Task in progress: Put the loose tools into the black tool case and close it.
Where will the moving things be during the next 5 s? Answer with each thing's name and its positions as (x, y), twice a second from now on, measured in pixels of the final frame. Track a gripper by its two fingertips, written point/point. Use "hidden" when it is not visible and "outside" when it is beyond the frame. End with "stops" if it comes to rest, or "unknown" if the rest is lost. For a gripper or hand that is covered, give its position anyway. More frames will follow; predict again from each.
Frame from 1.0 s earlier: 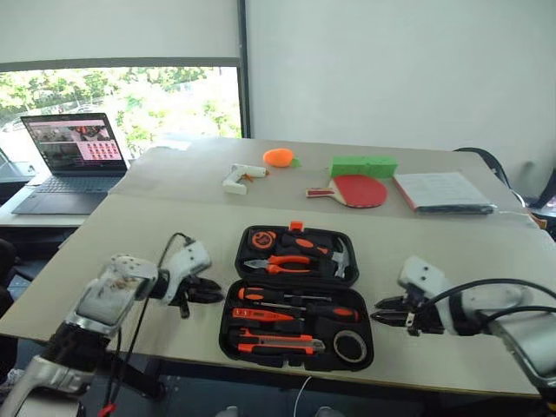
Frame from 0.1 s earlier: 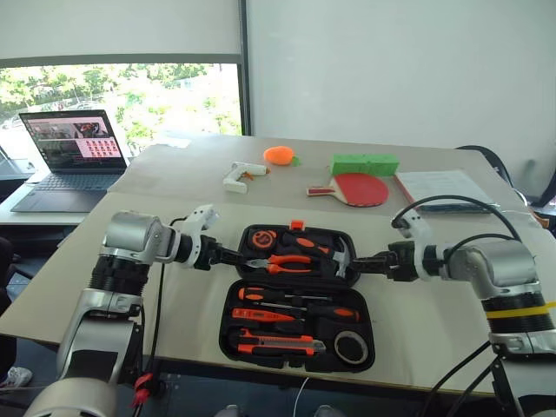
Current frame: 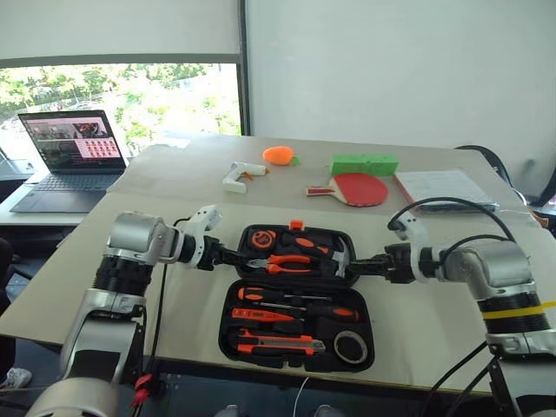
black tool case: (296, 300) (298, 297) (301, 282) (300, 271) (296, 285) (291, 299) (290, 303) (289, 302) (286, 298) (289, 304) (289, 304)
left gripper: (250, 257)/(247, 263) (244, 256)/(243, 261) (246, 246)/(245, 251) (241, 235)/(242, 242) (226, 243)/(232, 254) (210, 251)/(221, 266) (188, 255)/(199, 273) (225, 247)/(228, 256) (259, 255)/(257, 259) (265, 246)/(265, 248) (290, 303)/(288, 307)
right gripper: (346, 265)/(349, 270) (352, 266)/(355, 271) (359, 256)/(360, 261) (366, 252)/(365, 261) (368, 267)/(365, 283) (369, 281)/(365, 305) (370, 344)/(373, 349) (353, 351)/(354, 354) (341, 333)/(340, 336) (341, 334)/(341, 337) (317, 350)/(317, 354)

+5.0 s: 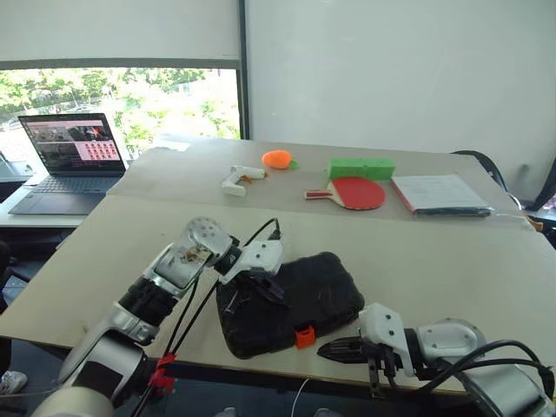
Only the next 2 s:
black tool case: (289, 304) (286, 302) (282, 299) (279, 297) (276, 295)
left gripper: (290, 303)/(288, 307) (292, 299)/(289, 302) (297, 296)/(295, 299) (277, 260)/(277, 274) (233, 223)/(235, 254)
right gripper: (317, 350)/(317, 354) (305, 343)/(305, 347) (295, 334)/(295, 338) (339, 309)/(336, 327) (396, 268)/(389, 305)

